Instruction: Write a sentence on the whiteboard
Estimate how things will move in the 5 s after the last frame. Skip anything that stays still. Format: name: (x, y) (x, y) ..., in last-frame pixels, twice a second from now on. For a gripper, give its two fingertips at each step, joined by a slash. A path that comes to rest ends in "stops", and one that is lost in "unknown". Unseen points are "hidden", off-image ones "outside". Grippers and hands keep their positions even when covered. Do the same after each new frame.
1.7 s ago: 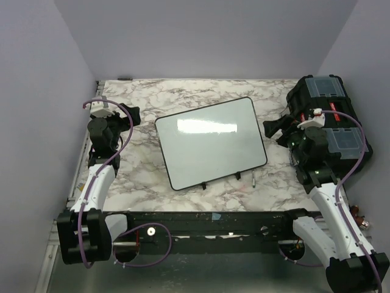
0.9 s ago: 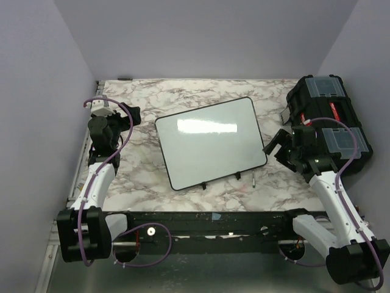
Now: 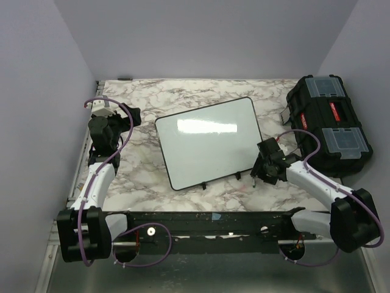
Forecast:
white marker pen: (253, 178) (255, 178) (256, 178) (265, 173) (261, 148) (250, 133) (229, 133) (214, 134) (210, 135) (207, 136) (205, 133)
green marker cap: (253, 186) (254, 185) (254, 184) (262, 178) (263, 141) (253, 119) (227, 119) (209, 121) (205, 123) (201, 126) hidden
robot's left gripper: (119, 114)/(138, 108) (119, 114)/(138, 108) (119, 114)/(137, 108) (119, 114)/(137, 108) (120, 112)/(138, 107) (138, 103)/(156, 101) (175, 103)/(190, 105) (188, 111)/(201, 113) (190, 117)/(201, 118) (200, 121)/(206, 122) (204, 125)/(206, 126)
robot's right gripper: (253, 175)/(264, 180) (252, 175)/(260, 178) (257, 175)/(258, 175) (270, 177)/(270, 177) (269, 152)/(270, 152) (243, 134)/(243, 134) (225, 138)/(225, 138) (213, 142)/(213, 142) stops

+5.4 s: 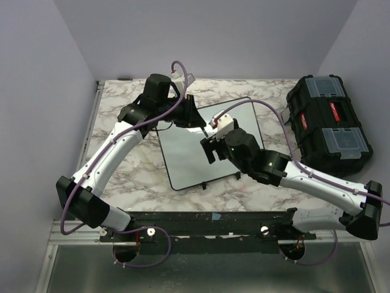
white marker pen: (203, 131) (199, 120) (178, 104) (185, 96) (188, 98) (191, 100) (194, 101) (197, 100) stops
green marker cap: hidden hidden (165, 100) (169, 93) (172, 95) (175, 97) (178, 99) (180, 99) stops
robot's left gripper: (204, 123)/(206, 124) (192, 108)/(194, 108) (166, 93)/(167, 94) (168, 85)/(169, 85) (168, 90)/(169, 90) (176, 91)/(177, 91) (177, 92)/(178, 92) (181, 93)/(182, 93) stops
robot's right gripper: (203, 146)/(222, 133) (202, 138)/(223, 128) (207, 118)/(219, 112) (212, 114)/(216, 106) (202, 108)/(202, 102) (195, 105)/(194, 101) stops

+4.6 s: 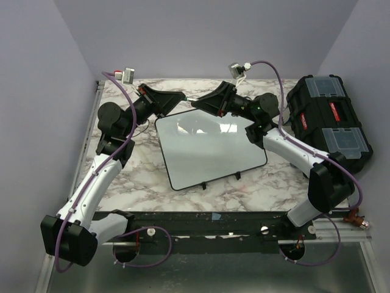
white marker pen: (199, 101) (199, 101) (199, 101) (198, 104) (198, 109) (198, 111) (198, 112) (199, 114) (200, 118) (202, 121) (203, 123)
green marker cap: (182, 99) (183, 99) (183, 99) (182, 103) (181, 107) (167, 110) (145, 109) (140, 129) (138, 152) (140, 164) hidden
robot's left gripper: (183, 93)/(184, 93) (183, 93)/(184, 94) (183, 94)/(184, 94) (183, 93)/(184, 94) (179, 100)/(180, 100) (168, 102)/(169, 102) (141, 102)/(142, 101) (137, 136)/(138, 135) (133, 157)/(135, 155) stops
robot's right gripper: (192, 104)/(191, 103) (193, 103)/(192, 102) (193, 102)/(192, 101) (193, 102)/(193, 101) (192, 108)/(191, 108) (193, 112)/(192, 112) (196, 113)/(196, 113) (197, 115)/(197, 114) (200, 119)/(200, 119) (201, 122)/(201, 122) (203, 122)/(204, 122)

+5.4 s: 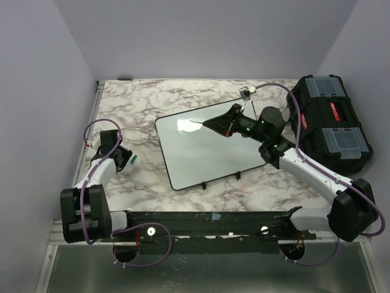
white marker pen: (204, 123) (206, 123) (208, 125) (210, 122) (213, 121) (216, 121) (217, 122) (219, 124) (218, 123) (216, 124) (216, 127)
green marker cap: (133, 159) (140, 162) (143, 163) (141, 164) hidden hidden hidden hidden hidden hidden hidden
robot's left gripper: (127, 158)/(129, 155) (139, 159)/(140, 157) (143, 159)/(146, 156) (132, 164)/(133, 162) (164, 159)/(165, 157) (142, 154)/(144, 150) (136, 117)/(147, 112) (157, 87)/(167, 88) (172, 94)/(179, 95) (185, 107)/(189, 108) (187, 114)/(189, 115)
robot's right gripper: (204, 123)/(204, 122) (205, 124)/(206, 123) (208, 125)/(209, 124) (209, 122)/(210, 122) (212, 120)/(213, 120) (213, 122)/(214, 121) (216, 124)/(217, 123) (218, 125)/(219, 125) (216, 122)/(217, 122) (214, 124)/(215, 124) (214, 126)/(215, 126)

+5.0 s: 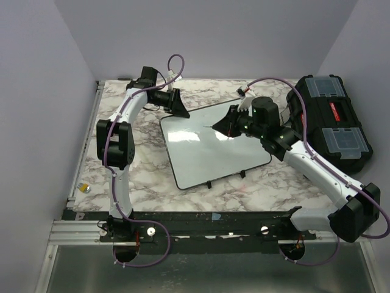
white marker pen: (216, 127) (204, 134) (188, 142) hidden hidden hidden hidden (169, 106) (167, 101) (191, 102) (185, 126)
robot's right gripper: (213, 127)/(215, 127) (202, 133)/(203, 133) (184, 142)/(185, 141) (178, 133)/(180, 132) (176, 129)/(178, 128) (178, 132)/(180, 132) (182, 139)/(183, 138) (168, 105)/(170, 105) (162, 101)/(163, 101) (183, 102)/(185, 103) (182, 125)/(184, 125)

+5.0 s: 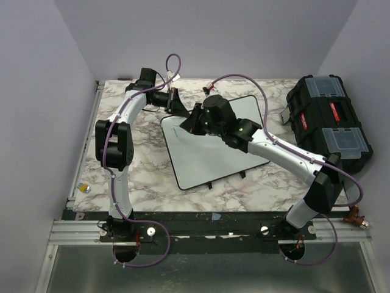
white marker pen: (185, 126) (185, 130) (186, 130) (187, 130) (188, 129) (194, 132) (189, 126) (189, 128) (191, 131) (192, 134) (197, 134)
robot's right gripper: (182, 125)/(184, 126) (182, 130)/(183, 130) (182, 132)/(184, 132) (182, 132)/(184, 132) (185, 130)/(187, 130) (190, 133)/(191, 133) (184, 126)/(186, 126) (184, 127)/(185, 126) (186, 131)/(188, 131) (188, 135)/(189, 135) (193, 134)/(195, 134)

